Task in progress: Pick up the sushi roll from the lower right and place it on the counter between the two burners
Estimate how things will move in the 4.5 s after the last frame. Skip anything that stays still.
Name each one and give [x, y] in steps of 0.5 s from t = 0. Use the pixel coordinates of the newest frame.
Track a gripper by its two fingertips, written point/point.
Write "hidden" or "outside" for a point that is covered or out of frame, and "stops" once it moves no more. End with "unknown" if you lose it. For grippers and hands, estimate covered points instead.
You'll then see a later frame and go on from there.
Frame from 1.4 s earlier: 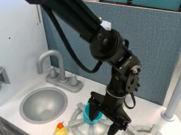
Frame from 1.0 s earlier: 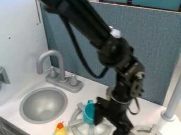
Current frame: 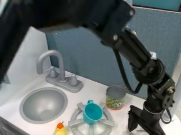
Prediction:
sushi roll: hidden hidden hidden hidden [138, 116] [133, 112] [132, 117] [130, 118] stops
black robot gripper: [130, 131]/[151, 134] [135, 132]/[152, 134] [139, 134]/[154, 134] [144, 134]/[155, 134] [132, 114]/[144, 119] [128, 111]/[139, 117] [126, 116]/[138, 122] [123, 115]/[137, 122] [112, 110]/[131, 119] [92, 110]/[112, 120]

